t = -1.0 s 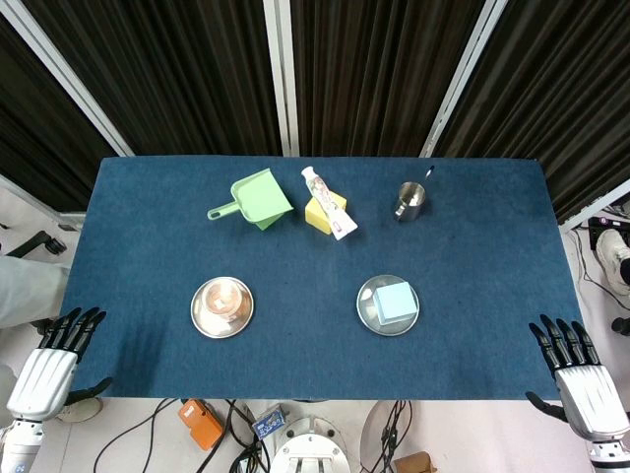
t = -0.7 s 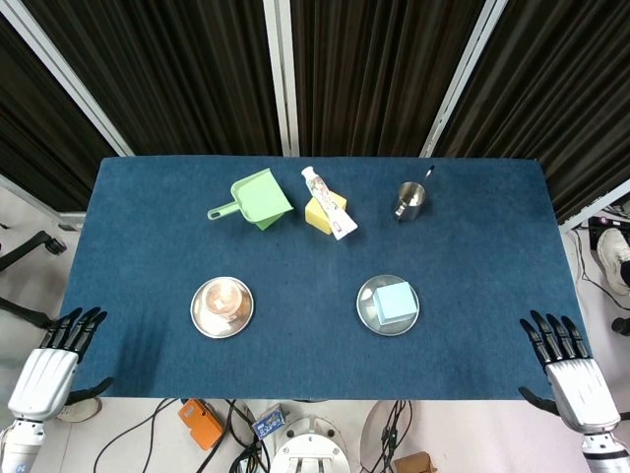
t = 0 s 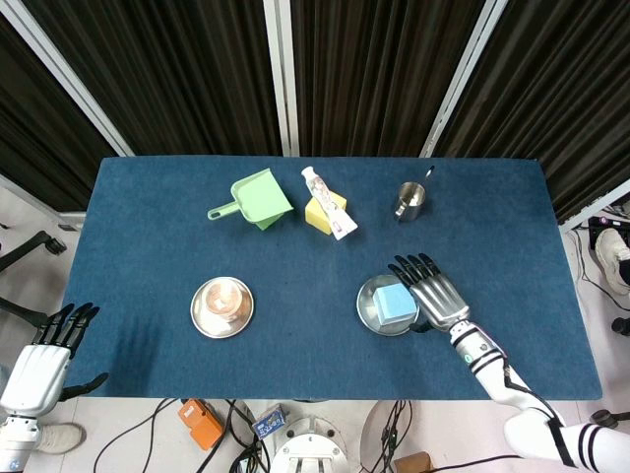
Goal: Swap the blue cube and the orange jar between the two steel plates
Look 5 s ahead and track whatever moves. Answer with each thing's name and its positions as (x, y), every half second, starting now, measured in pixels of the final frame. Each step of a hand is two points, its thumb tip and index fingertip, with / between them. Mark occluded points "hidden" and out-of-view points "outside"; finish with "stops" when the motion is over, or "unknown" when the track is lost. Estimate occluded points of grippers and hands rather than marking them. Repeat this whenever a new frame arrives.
light blue cube: (395, 303) (392, 301) (333, 278) (319, 267) stops
orange jar: (224, 300) (224, 300) (224, 300) (224, 300) (224, 300) (224, 300) (223, 300) (282, 308) (322, 323) stops
left robot hand: (107, 374)/(98, 307) (108, 374)/(99, 307) (105, 372)/(96, 306) (115, 372)/(108, 304) (153, 362)/(149, 296) (220, 335)/(220, 273) (232, 318)/(231, 275) (281, 334)/(290, 283) (317, 357)/(340, 300) (340, 319)/(348, 251) (317, 293)/(325, 235)
right robot hand: (411, 327)/(389, 265) (395, 318)/(383, 278) (339, 297)/(325, 255) (343, 299)/(320, 244) (409, 331)/(394, 267) (505, 378)/(508, 309) (504, 380)/(506, 310) (504, 378)/(506, 308) (509, 377)/(513, 305) stops

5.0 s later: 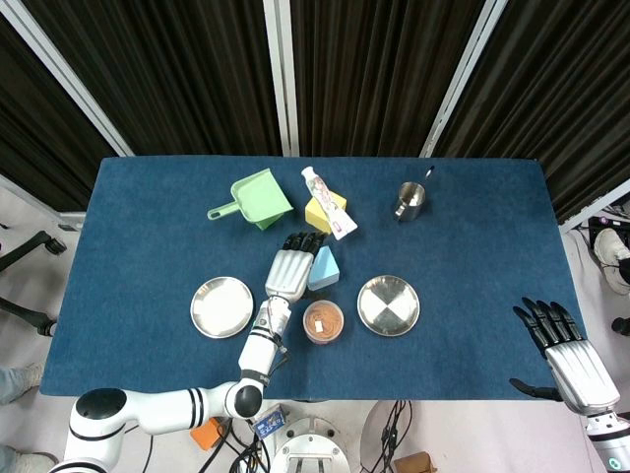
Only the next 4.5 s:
light blue cube: (319, 268) (323, 262) (255, 277) (212, 295) (210, 306) stops
orange jar: (323, 322) (323, 322) (323, 322) (323, 322) (323, 322) (326, 320) (342, 312) (398, 293) (395, 305) (396, 303)
left robot hand: (317, 293)/(325, 235) (320, 284)/(318, 239) (253, 299)/(250, 255) (210, 319)/(207, 268) (195, 336)/(194, 270) (161, 339)/(151, 269) (151, 339)/(139, 269) (160, 341)/(152, 271) (154, 342)/(142, 273) (99, 360)/(79, 293)
right robot hand: (510, 380)/(514, 307) (509, 381)/(512, 308) (502, 384)/(502, 312) (478, 382)/(473, 312) (424, 369)/(406, 302) (351, 350)/(328, 294) (334, 332)/(321, 294) (384, 309)/(378, 273) (390, 335)/(367, 277) (458, 344)/(445, 277)

